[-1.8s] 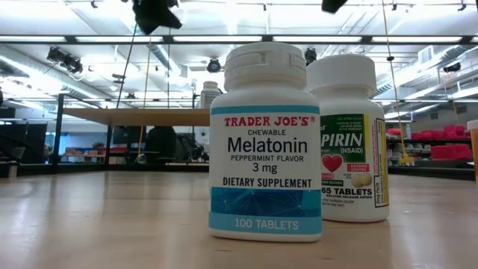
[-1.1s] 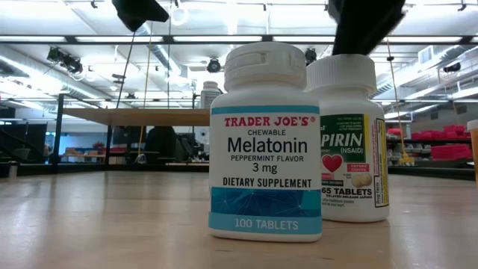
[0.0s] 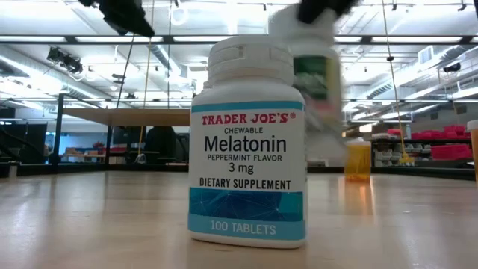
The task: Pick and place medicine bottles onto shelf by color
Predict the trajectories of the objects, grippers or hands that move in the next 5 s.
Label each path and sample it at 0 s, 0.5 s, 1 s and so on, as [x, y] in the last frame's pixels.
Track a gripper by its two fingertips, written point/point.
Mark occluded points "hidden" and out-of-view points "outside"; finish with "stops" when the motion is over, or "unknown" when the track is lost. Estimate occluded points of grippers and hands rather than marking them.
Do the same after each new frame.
white aspirin bottle with green label: [308, 85] [227, 93] [175, 103] [170, 122] [170, 140] [170, 144] [169, 148] stops
robot's left gripper: [153, 37]/[142, 23] [136, 55]/[126, 45] [125, 59]/[114, 50] [126, 58]/[116, 49] [128, 56]/[118, 46] [128, 56]/[119, 46] [150, 59]/[144, 50] [174, 86]/[165, 71] [186, 109]/[174, 95] [173, 135]/[161, 131] [178, 132]/[166, 127]
robot's right gripper: [297, 25]/[293, 50] [201, 53]/[210, 63] [179, 77]/[188, 86] [176, 91]/[185, 98] [175, 109]/[184, 114] [176, 109]/[186, 116] [206, 105]/[216, 116] [240, 60]/[245, 91] [256, 36]/[262, 66] [262, 33]/[269, 59] [265, 36]/[270, 60]

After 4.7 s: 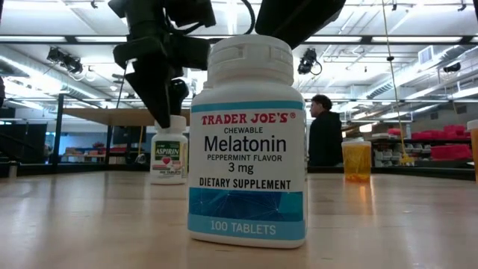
white aspirin bottle with green label: [170, 149] [169, 149] [163, 129] [173, 79] [180, 65] [178, 82] [176, 99] stops
robot's left gripper: [178, 133]/[167, 128] [179, 132]/[170, 127] [161, 126]/[152, 122] [182, 53]/[177, 46] [172, 60]/[169, 57] [178, 76]/[178, 75] [176, 90]/[177, 90] stops
robot's right gripper: [265, 35]/[270, 60] [265, 36]/[270, 61] [266, 36]/[270, 61] [271, 31]/[273, 58] [275, 27]/[275, 56] [269, 29]/[271, 56] [265, 29]/[269, 55] stops

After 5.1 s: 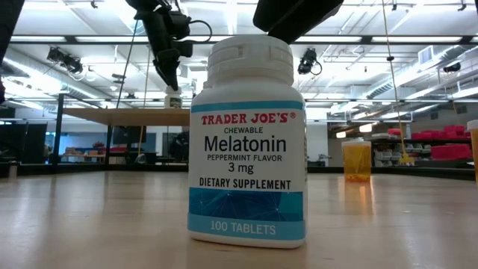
robot's left gripper: [175, 91]/[176, 90] [176, 77]/[178, 77] [176, 44]/[181, 40] outside [108, 23]/outside outside outside outside outside outside outside
robot's right gripper: [262, 29]/[268, 54] [255, 31]/[263, 51] [248, 34]/[256, 44] [241, 30]/[254, 42] [250, 25]/[257, 36] [230, 36]/[244, 36] [235, 2]/[256, 22] outside/[266, 7] stops

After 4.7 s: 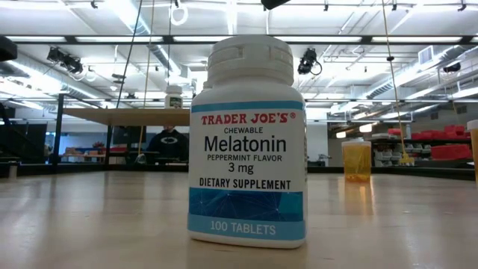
pink medicine bottle with white cap: hidden [116, 62] [140, 62] [163, 72] [167, 86] [171, 93] stops
robot's left gripper: outside [65, 82]/[39, 70] [158, 47]/[154, 40] [167, 68]/[165, 64] [167, 82]/[166, 78] [172, 92]/[173, 89] [171, 94]/[171, 90] [169, 86]/[169, 82] [168, 50]/[170, 43] outside outside
robot's right gripper: outside/[266, 7] outside/[267, 7] outside outside outside outside outside outside outside outside outside

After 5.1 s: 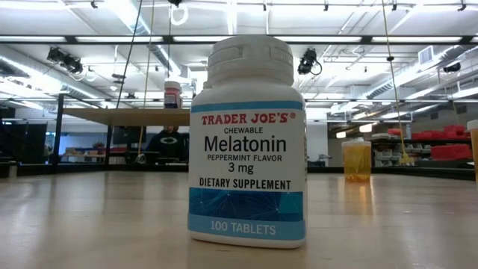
white melatonin bottle with blue label: [248, 143] [248, 143] [248, 143] [248, 143] [248, 143] [240, 141] [156, 104] [143, 53] [136, 58] [133, 75] [132, 86]
robot's left gripper: outside outside [274, 21]/outside [274, 89]/[231, 45] [275, 86]/[244, 46] [266, 87]/[245, 61] [179, 67]/[160, 50] [158, 37]/[154, 27] [138, 43]/[145, 40] [135, 65]/[145, 65] [136, 83]/[146, 83]
robot's right gripper: outside outside outside outside outside outside outside outside outside outside [216, 4]/[245, 32]

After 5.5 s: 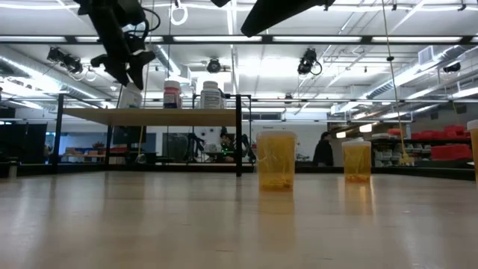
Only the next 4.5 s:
robot's left gripper: [132, 89]/[142, 89] [137, 95]/[147, 95] [129, 100]/[141, 100] [130, 99]/[143, 98] [126, 79]/[142, 78] [137, 40]/[149, 30] [161, 3]/outside outside outside outside
robot's right gripper: [217, 6]/[245, 35] [218, 3]/[247, 34] outside/[249, 31] outside/[249, 31] outside/[249, 31] outside/[246, 6] outside [280, 18]/[283, 20] outside outside

